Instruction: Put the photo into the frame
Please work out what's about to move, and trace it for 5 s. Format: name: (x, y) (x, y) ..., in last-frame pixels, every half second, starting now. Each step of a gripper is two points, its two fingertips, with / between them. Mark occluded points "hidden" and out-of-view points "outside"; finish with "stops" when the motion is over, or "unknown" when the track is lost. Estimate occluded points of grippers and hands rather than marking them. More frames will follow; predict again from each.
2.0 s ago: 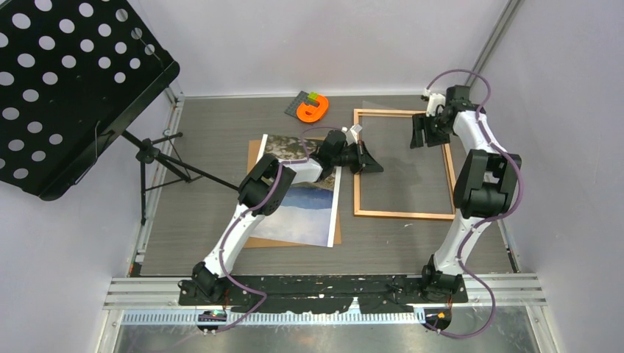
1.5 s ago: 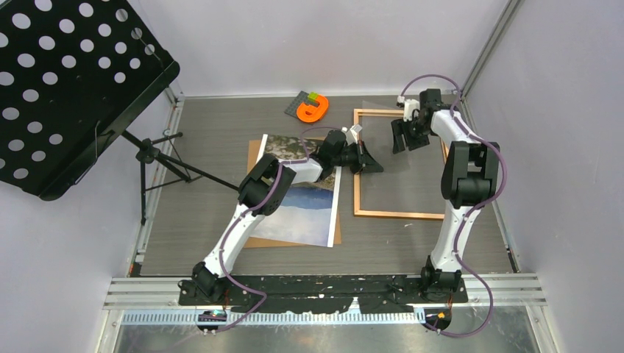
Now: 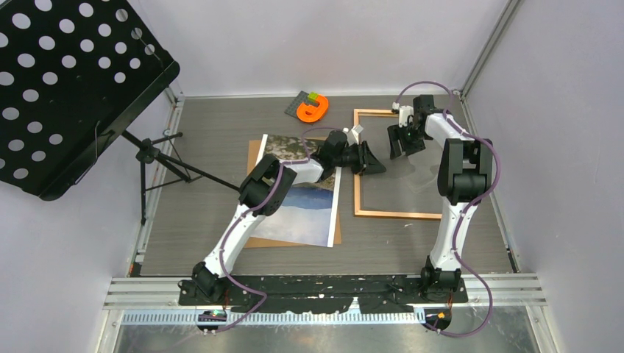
robot's left gripper: (383, 171)/(386, 169) (383, 171)/(391, 167) (381, 175)/(392, 169) (373, 182)/(388, 175) (368, 184)/(385, 178) (360, 184)/(378, 178) (347, 180)/(367, 175) (338, 177)/(358, 172) (328, 176)/(348, 173) (294, 167)/(314, 170) (279, 169)/(297, 174)
robot's right gripper: (392, 158)/(406, 155) (392, 158)/(407, 155) (392, 158)/(406, 155) (390, 158)/(405, 155) (390, 158)/(404, 155) (391, 158)/(405, 155) (391, 158)/(405, 155) (390, 158)/(405, 155) (393, 154)/(414, 148) (424, 157)/(445, 154) (432, 168)/(444, 167)

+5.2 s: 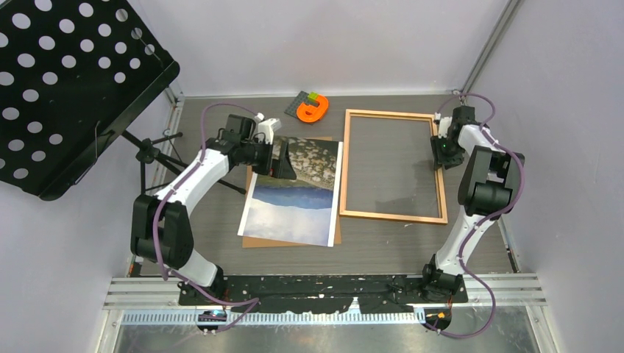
wooden picture frame: (392, 165) (394, 167) (396, 169) (398, 172) (398, 172) (398, 172) (398, 172) (403, 171) stops
clear glazing sheet: (392, 165) (394, 167) (396, 169) (398, 172) (398, 172) (398, 172) (398, 172) (403, 171) stops
robot's left gripper: (277, 172)/(295, 176) (269, 172)/(289, 175) (260, 172)/(281, 174) (254, 176)/(275, 177) (248, 182)/(270, 182) (249, 183)/(271, 184) (252, 186)/(274, 183) (253, 186)/(274, 182) (254, 186)/(275, 181) (258, 186)/(277, 181) (262, 186)/(280, 181)
robot's right gripper: (436, 169)/(446, 168) (438, 170)/(443, 170) (441, 172)/(446, 172) (440, 176)/(450, 175) (410, 162)/(429, 157) (347, 164)/(363, 155) (329, 173)/(344, 168) (330, 177)/(344, 173) (333, 177)/(348, 174) (329, 173)/(341, 172) (333, 173)/(342, 173)

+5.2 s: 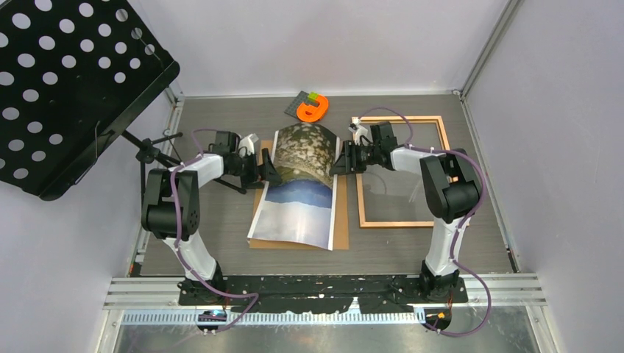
landscape photo: (299, 185) (300, 184) (302, 183) (304, 182) (305, 180) (304, 180) (307, 181) (312, 189) (314, 193) (318, 193) (322, 176)
brown backing board: (300, 194) (302, 197) (305, 198) (306, 199) (306, 199) (306, 199) stops
robot's right gripper: (330, 172)/(338, 173) (329, 171)/(336, 171) (329, 171)/(335, 172) (333, 166)/(338, 168) (335, 160)/(338, 162) (335, 158)/(337, 159) (336, 154)/(337, 155) (336, 153)/(337, 155) (339, 169)/(343, 170) (342, 178)/(345, 179) (343, 157)/(343, 157)

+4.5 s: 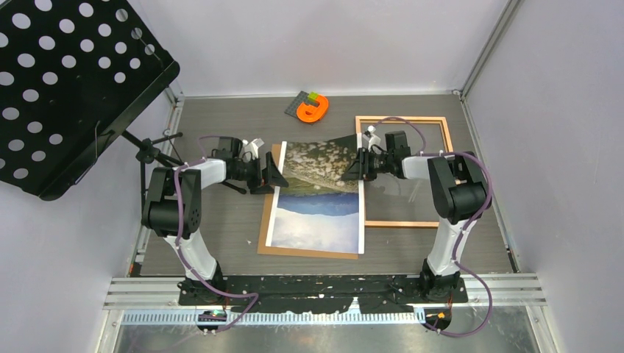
landscape photo: (318, 194) (321, 178) (329, 156) (337, 148) (340, 148) (342, 146) (338, 155) (334, 163) (330, 172) (327, 185) (326, 193)
robot's left gripper: (274, 191)/(288, 184) (273, 187)/(288, 182) (270, 148)/(286, 151) (282, 138)/(291, 144) (298, 136)/(302, 142) (310, 143)/(309, 144) (306, 147)/(305, 147) (305, 149)/(305, 149) (306, 159)/(306, 159) (310, 166)/(310, 167) (314, 172)/(315, 173)
robot's right gripper: (342, 178)/(345, 179) (343, 160)/(343, 160) (345, 141)/(346, 141) (352, 139)/(352, 139) (355, 139)/(355, 138) (362, 135)/(362, 134) (366, 137)/(366, 136) (373, 139)/(377, 137) (374, 143)/(386, 142) (381, 142)/(398, 142) (372, 133)/(386, 135)

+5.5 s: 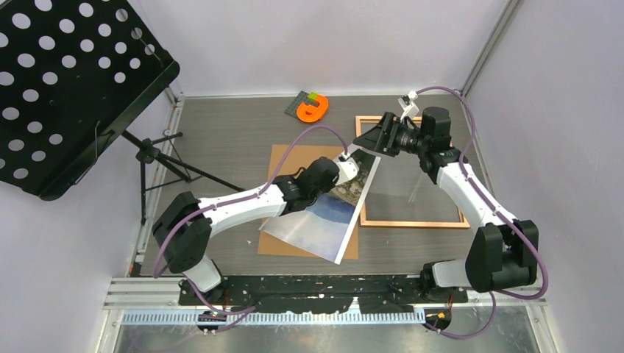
landscape photo: (326, 201) (329, 202) (332, 202) (334, 201) (338, 198) (349, 186) (363, 169) (377, 154) (391, 158) (400, 149) (422, 132)
robot's left gripper: (316, 175)/(317, 176) (321, 176)/(321, 176) (325, 178)/(326, 178) (328, 181)/(328, 181) (326, 170)/(339, 196) (324, 149)/(343, 177) (289, 124)/(315, 146) (299, 133)/(324, 155) (301, 134)/(325, 156) stops
robot's right gripper: (355, 141)/(366, 145) (353, 146)/(364, 152) (345, 159)/(355, 165) (345, 162)/(348, 163) (352, 158)/(353, 159) (367, 145)/(367, 145) (373, 131)/(373, 131) (403, 135)/(403, 135) (411, 142)/(411, 142) (426, 135)/(426, 135) (449, 125)/(449, 125)

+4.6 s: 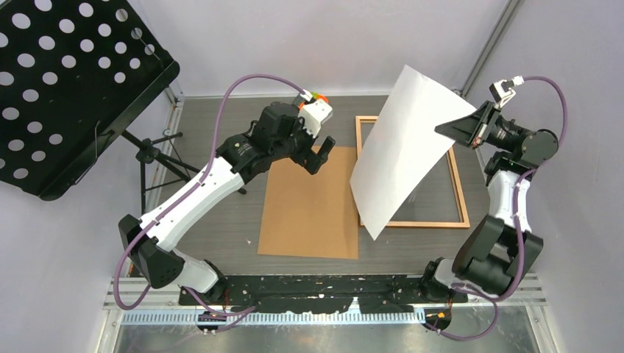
landscape photo: (403, 145) (430, 127) (452, 90) (439, 66) (391, 98) (375, 149) (388, 172) (402, 174) (406, 166) (408, 168) (410, 169)
robot's left gripper: (304, 136)/(327, 158) (306, 139)/(329, 160) (307, 138)/(331, 159) (303, 135)/(326, 156) (294, 134)/(318, 155) (289, 131)/(314, 151) (290, 132)/(315, 152) (291, 133)/(316, 153) (293, 134)/(317, 155) (294, 137)/(318, 158) (295, 139)/(318, 159)
robot's right gripper: (437, 129)/(436, 129) (454, 117)/(454, 118) (473, 79)/(473, 79) (456, 28)/(456, 28) (389, 81)/(389, 82) (410, 124)/(410, 125) (435, 159)/(435, 159) (442, 152)/(442, 152) (440, 135)/(441, 135) stops

